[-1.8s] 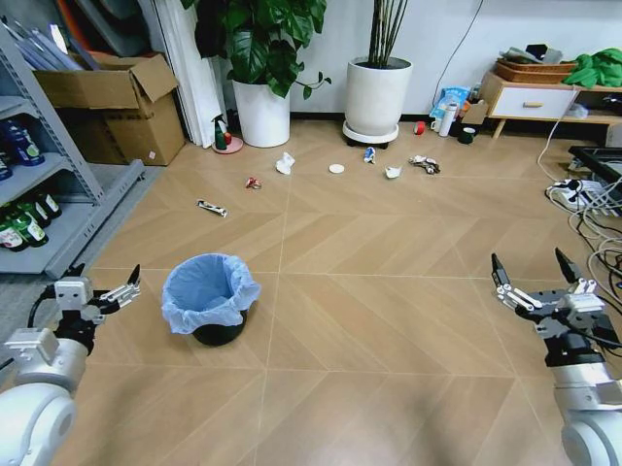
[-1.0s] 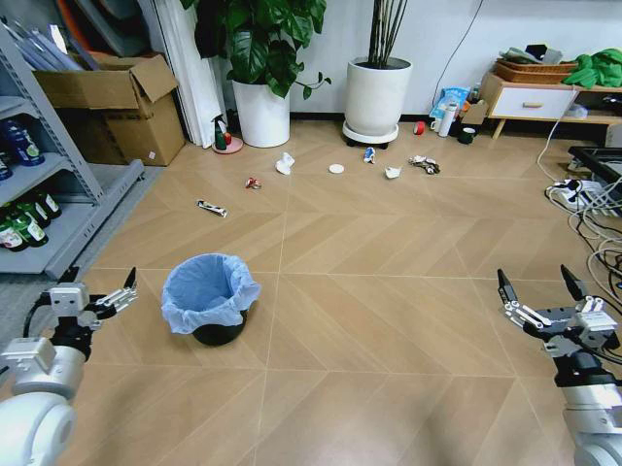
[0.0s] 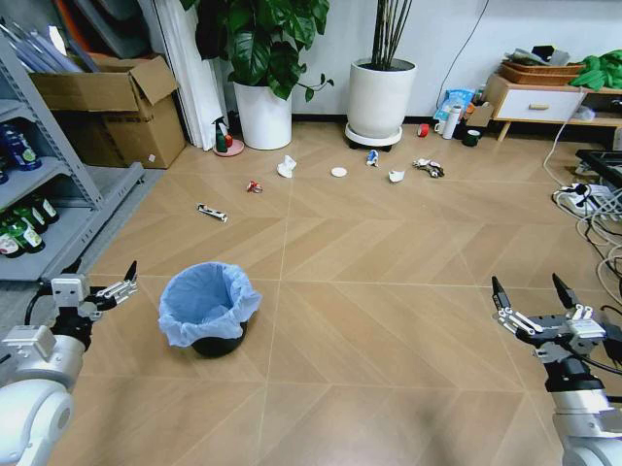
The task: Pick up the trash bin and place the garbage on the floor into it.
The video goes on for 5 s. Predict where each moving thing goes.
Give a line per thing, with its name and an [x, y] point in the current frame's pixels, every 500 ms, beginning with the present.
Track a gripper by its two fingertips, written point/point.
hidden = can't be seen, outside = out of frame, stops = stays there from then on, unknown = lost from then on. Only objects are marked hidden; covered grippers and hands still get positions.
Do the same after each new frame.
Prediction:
trash bin with blue liner: [209, 308] [209, 308] [209, 308] [209, 308] [212, 309] [196, 300] [169, 283] [160, 283] stops
long black and white wrapper: [212, 213] [212, 213] [212, 213] [212, 213] [212, 213] [212, 213] [212, 213] [212, 214] [213, 217] [221, 221] [228, 227]
crushed red can: [254, 187] [254, 187] [254, 187] [254, 187] [254, 187] [254, 187] [254, 187] [254, 188] [255, 191] [263, 194] [270, 199]
crumpled white paper: [286, 167] [286, 167] [286, 167] [286, 167] [286, 167] [286, 167] [286, 167] [286, 168] [287, 170] [295, 173] [302, 177]
robot's left gripper: [81, 264]/[132, 265] [89, 279]/[135, 276] [143, 304]/[177, 301] [156, 302]/[182, 300] [168, 298]/[175, 298] [167, 299]/[167, 299] [117, 271]/[117, 271] [102, 273]/[103, 273] [106, 275]/[106, 275] stops
robot's right gripper: [550, 277]/[498, 281] [546, 275]/[494, 280] [544, 284]/[492, 291] [549, 286]/[495, 292] [547, 284]/[493, 290] [546, 283]/[493, 290] [535, 292]/[484, 297] stops

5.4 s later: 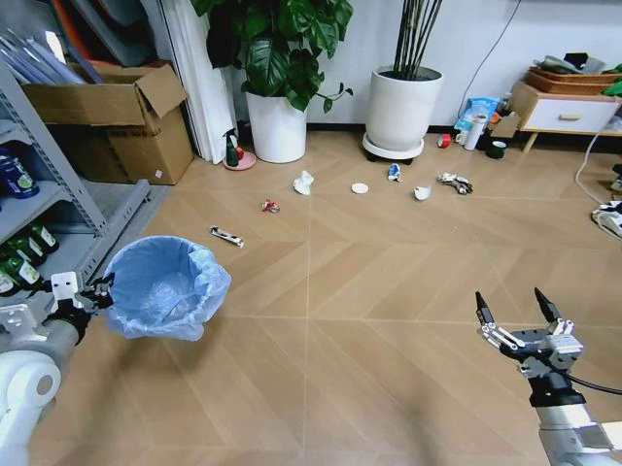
trash bin with blue liner: [166, 287] [166, 287] [167, 287] [168, 287] [169, 286] [169, 286] [169, 286] [172, 292] [173, 298] [172, 301] [170, 305]
long black and white wrapper: [226, 236] [235, 253] [240, 273] [244, 294] [249, 316] [254, 348] [259, 382] [260, 401] stops
crushed red can: [270, 207] [280, 219] [286, 235] [292, 250] [299, 267] [308, 291] [316, 316] [319, 329] stops
crumpled white paper: [303, 183] [313, 194] [321, 207] [328, 219] [336, 233] [347, 252] [357, 272] [361, 282] stops
robot's left gripper: [110, 277]/[110, 277] [111, 276]/[111, 276] [111, 276]/[111, 276] [113, 276]/[113, 276] [113, 275]/[114, 275] [113, 275]/[113, 275] [113, 275]/[113, 275] [116, 278]/[116, 278] [126, 281]/[126, 281] [122, 288]/[122, 288] [119, 285]/[119, 285]
robot's right gripper: [532, 291]/[482, 296] [532, 291]/[481, 296] [532, 290]/[482, 296] [532, 291]/[481, 297] [532, 291]/[481, 296] [525, 293]/[476, 299] [525, 291]/[476, 298] [513, 298]/[466, 305] [398, 321]/[372, 341] [313, 339]/[296, 366] [289, 357]/[275, 389]

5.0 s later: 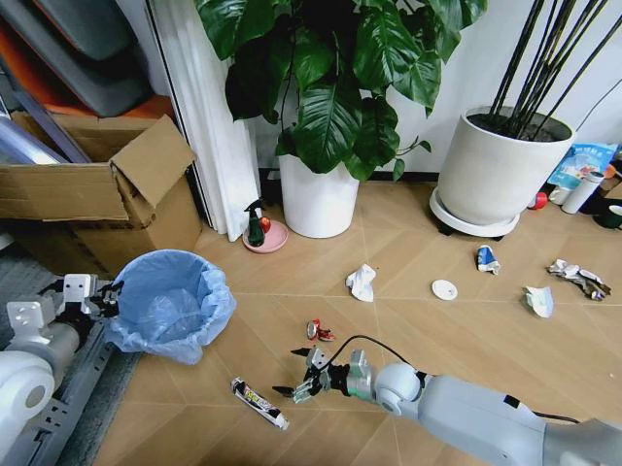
trash bin with blue liner: [170, 305] [171, 305] [171, 304] [171, 303] [171, 303] [173, 304] [184, 311] [199, 323] [215, 335] [217, 332] [215, 327]
long black and white wrapper: [259, 404] [259, 404] [259, 404] [259, 404] [256, 406] [271, 382] [262, 338] [228, 293] [194, 248] [171, 270] [212, 317]
robot's left gripper: [119, 285]/[119, 285] [118, 285]/[118, 285] [119, 282]/[119, 282] [119, 281]/[119, 281] [118, 281]/[119, 281] [120, 282]/[121, 282] [133, 285]/[133, 285] [173, 291]/[173, 291] [179, 301]/[180, 301] [178, 299]/[178, 299] [172, 293]/[172, 293]
robot's right gripper: [289, 357]/[275, 389] [282, 380]/[268, 414] [267, 398]/[254, 433] [272, 396]/[260, 427] [268, 408]/[263, 422] [271, 398]/[271, 398] [316, 322]/[316, 322] [314, 246]/[314, 246] [222, 257]/[222, 257] [198, 286]/[195, 292] [216, 280]/[204, 305]

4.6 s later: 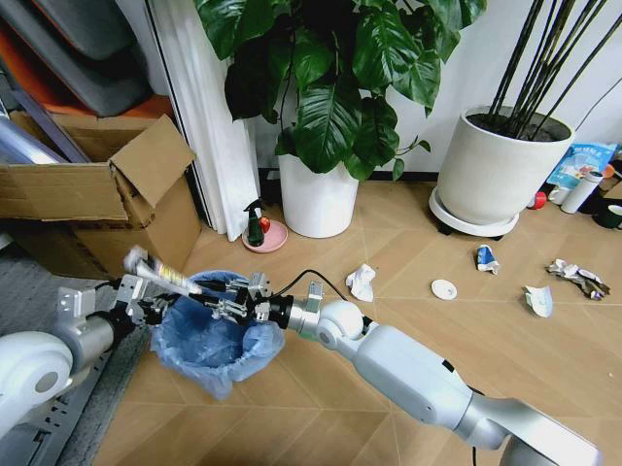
trash bin with blue liner: [217, 331] [215, 326] [217, 327] [217, 326] [217, 325] [216, 323] [215, 320] [215, 321] [211, 326] [219, 339] [231, 345]
long black and white wrapper: [167, 278] [224, 327] [225, 328] [225, 327] [224, 325] [224, 324] [224, 321] [224, 321] [220, 327] [228, 341] [240, 344]
crushed red can: [320, 331] [320, 331] [320, 331] [320, 331] [320, 331] [319, 331] [318, 329] [317, 325] [312, 294] [282, 263] [248, 276]
robot's left gripper: [176, 296]/[176, 296] [171, 293]/[172, 293] [172, 295]/[173, 295] [172, 293]/[173, 293] [172, 293]/[172, 293] [172, 290]/[172, 290] [171, 287]/[171, 287] [171, 287]/[171, 287] [169, 295]/[169, 295] [177, 305]/[177, 305] [193, 306]/[193, 306]
robot's right gripper: [199, 287]/[195, 296] [222, 276]/[208, 305] [323, 271]/[300, 290] [369, 323]/[346, 340] [345, 331]/[323, 348] [331, 320]/[310, 337] [320, 325]/[303, 337] [315, 329]/[308, 333] [308, 298]/[303, 301] [287, 240]/[282, 246] [237, 284]/[233, 291]

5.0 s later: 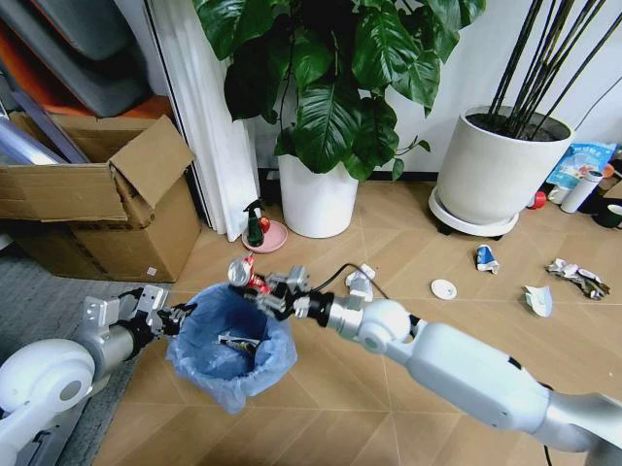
trash bin with blue liner: [231, 345] [231, 339] [230, 332] [230, 329] [231, 327] [232, 330] stops
long black and white wrapper: [240, 344] [240, 336] [238, 332] [238, 329] [237, 327] [238, 329] stops
crushed red can: [248, 276] [218, 360] [224, 355] [225, 353] [226, 351] [227, 353] stops
crumpled white paper: [361, 283] [361, 283] [361, 283] [361, 283] [361, 283] [361, 285] [362, 290] [363, 295] [364, 299] [364, 304] [359, 309]
robot's left gripper: [193, 306]/[193, 306] [192, 302]/[193, 302] [187, 295]/[187, 295] [185, 290]/[185, 290] [185, 296]/[186, 296] [187, 298]/[188, 298] stops
robot's right gripper: [237, 284]/[233, 291] [226, 299]/[215, 322] [273, 240]/[251, 265] [402, 251]/[372, 260] [472, 303]/[436, 304] [471, 314]/[437, 311] [471, 319]/[437, 316] stops

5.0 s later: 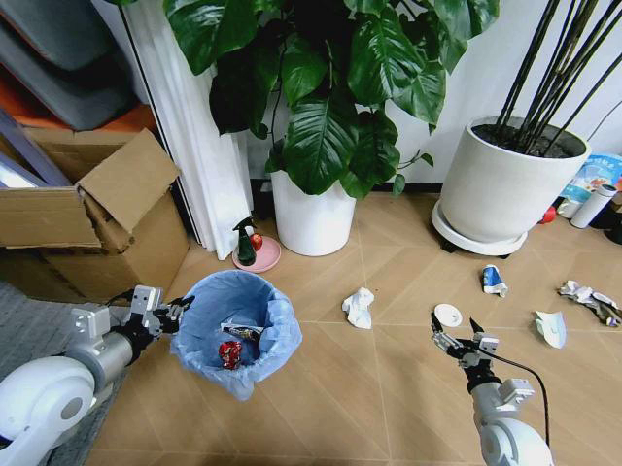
trash bin with blue liner: [236, 332] [236, 332] [236, 332] [236, 332] [235, 332] [231, 334] [224, 337] [222, 338] [222, 338] [229, 339] [252, 342]
long black and white wrapper: [242, 331] [242, 331] [242, 331] [242, 331] [241, 332] [237, 334] [231, 338] [229, 339] [229, 339] [236, 340] [259, 343]
crushed red can: [230, 354] [230, 354] [230, 354] [230, 355] [229, 356] [225, 357] [218, 360] [216, 360] [215, 360] [222, 361] [244, 363]
crumpled white paper: [359, 309] [352, 315] [346, 322] [343, 331] [345, 343] [346, 350] [346, 350] [346, 350] [347, 349] [354, 330] [363, 289]
robot's left gripper: [190, 299]/[190, 299] [191, 300]/[191, 300] [191, 300]/[191, 300] [190, 300]/[190, 300] [189, 300]/[189, 300] [187, 304]/[187, 304] [180, 306]/[180, 306] [179, 304]/[179, 304] [178, 303]/[178, 303] [187, 310]/[187, 310] [217, 301]/[217, 301]
robot's right gripper: [467, 319]/[434, 315] [467, 320]/[434, 316] [467, 320]/[434, 317] [463, 320]/[430, 318] [457, 322]/[425, 320] [417, 330]/[388, 332] [369, 325]/[343, 329] [360, 336]/[334, 338] [352, 340]/[336, 342] [348, 329]/[346, 330] [366, 270]/[366, 270]

